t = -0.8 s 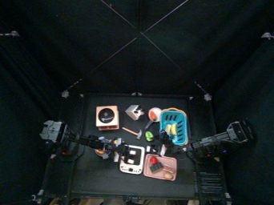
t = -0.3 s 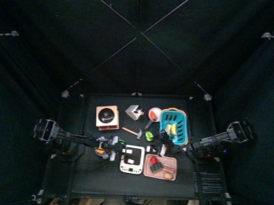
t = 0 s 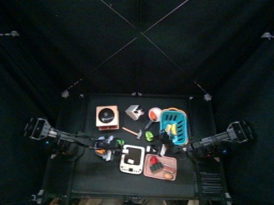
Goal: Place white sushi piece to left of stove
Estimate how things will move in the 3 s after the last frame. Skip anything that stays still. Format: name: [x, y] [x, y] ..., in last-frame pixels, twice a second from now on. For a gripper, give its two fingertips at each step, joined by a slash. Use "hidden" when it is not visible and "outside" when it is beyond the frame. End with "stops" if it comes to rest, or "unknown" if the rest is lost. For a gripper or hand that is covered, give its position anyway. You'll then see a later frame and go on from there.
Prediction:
white sushi piece: [125, 151] [117, 159] [116, 154] [115, 151] [114, 152] [113, 156] [113, 159]
robot's left gripper: [123, 152]/[121, 158] [116, 158]/[114, 165] [116, 153]/[114, 160] [115, 148]/[114, 156] [111, 153]/[112, 160] [112, 157]/[113, 163] [112, 160]/[113, 167]
robot's right gripper: [149, 146]/[152, 138] [147, 146]/[150, 138] [142, 148]/[145, 140] stops

